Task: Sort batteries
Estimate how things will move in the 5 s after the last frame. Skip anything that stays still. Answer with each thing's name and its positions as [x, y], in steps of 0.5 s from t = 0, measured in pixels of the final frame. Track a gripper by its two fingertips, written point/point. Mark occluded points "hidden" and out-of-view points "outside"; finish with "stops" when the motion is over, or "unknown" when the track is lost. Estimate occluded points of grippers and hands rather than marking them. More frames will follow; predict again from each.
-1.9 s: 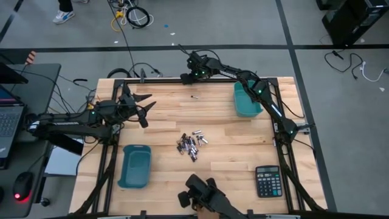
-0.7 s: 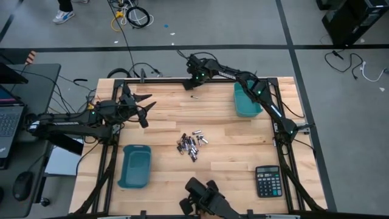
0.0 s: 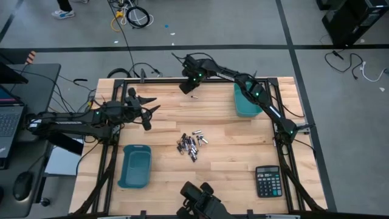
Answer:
robot's left gripper: [157, 99]/[160, 106] [157, 99]/[160, 106] [157, 98]/[160, 105] [162, 107]/[164, 112] [174, 103]/[173, 105] [176, 92]/[177, 93] [169, 93]/[170, 95] [155, 84]/[156, 85] stops
robot's right gripper: [188, 89]/[188, 89] [191, 88]/[191, 88] [190, 86]/[190, 86] [195, 74]/[195, 74] [199, 71]/[199, 71] [200, 77]/[200, 77] [194, 72]/[194, 72] [183, 87]/[183, 87] [182, 90]/[182, 89] [180, 94]/[184, 90] [180, 95]/[184, 91]

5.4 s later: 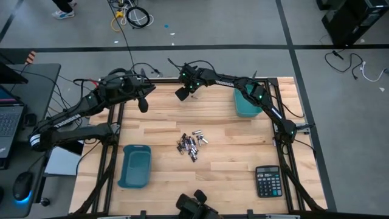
robot's right gripper: [181, 95]/[184, 92] [181, 96]/[184, 94] [181, 96]/[183, 94] [180, 97]/[183, 95] [180, 95]/[182, 94] [178, 89]/[179, 88] [178, 98]/[179, 98] [179, 93]/[180, 94] [180, 92]/[182, 93] [180, 92]/[181, 92] [179, 90]/[179, 90]

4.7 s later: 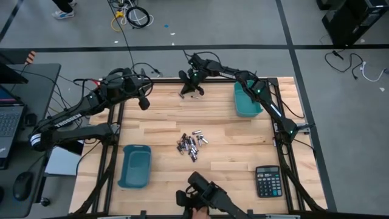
dark battery: [181, 96] [181, 96] [181, 96] [181, 96] [181, 96] [181, 96] [181, 96] hidden hidden [173, 103] [168, 108]
robot's left gripper: [152, 82]/[154, 84] [153, 81]/[154, 83] [152, 81]/[154, 83] [163, 92]/[164, 92] [177, 90]/[177, 90] [180, 94]/[180, 94] [182, 92]/[182, 92] [180, 94]/[180, 94] [182, 93]/[182, 93] [178, 97]/[178, 97] [165, 100]/[165, 101]
robot's right gripper: [180, 92]/[181, 93] [177, 86]/[177, 86] [167, 95]/[167, 94] [205, 84]/[205, 84] [214, 88]/[215, 87] [216, 96]/[217, 95] [216, 96]/[217, 95] [215, 96]/[215, 95] [215, 96]/[215, 95] [214, 96]/[214, 95] [211, 94]/[212, 93]

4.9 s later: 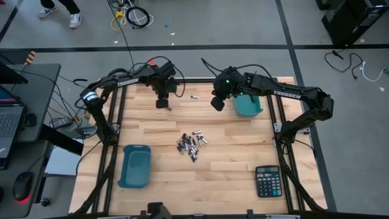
dark battery: [168, 108] [166, 111] [165, 113] [165, 113] [172, 111] [188, 106] [193, 106] [195, 104] [195, 103] [195, 103] [198, 98]
robot's left gripper: [167, 98]/[167, 98] [165, 109]/[165, 113] [164, 111]/[163, 116] [164, 113]/[164, 114] [173, 111]/[173, 111] [189, 106]/[189, 107] [194, 104]/[194, 105] [196, 103]/[195, 104] stops
robot's right gripper: [212, 94]/[212, 93] [211, 96]/[211, 95] [211, 98]/[211, 97] [210, 98]/[211, 97] [204, 93]/[205, 92] [193, 101]/[193, 99] [193, 106]/[195, 100] [193, 107]/[195, 98] [193, 104]/[194, 100] stops

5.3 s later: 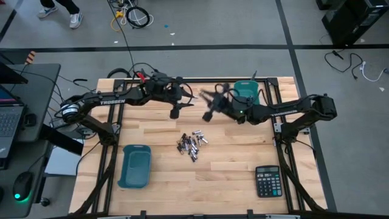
dark battery: [201, 93] hidden hidden hidden [241, 104] hidden hidden hidden hidden hidden [238, 102]
robot's left gripper: [194, 98]/[193, 105] [187, 98]/[187, 105] [187, 95]/[188, 102] [187, 96]/[188, 102] [185, 103]/[185, 110] [175, 115]/[175, 121] [172, 103]/[174, 109] [169, 100]/[171, 107] [162, 101]/[164, 108] [156, 95]/[160, 101] [156, 95]/[159, 102]
robot's right gripper: [200, 92]/[201, 91] [235, 87]/[236, 87] [243, 100]/[244, 100] [241, 100]/[244, 99] [230, 93]/[233, 92] [205, 100]/[206, 97] [192, 110]/[192, 107] [185, 122]/[185, 118] [185, 127]/[184, 123] [181, 133]/[180, 128] [181, 136]/[181, 130]

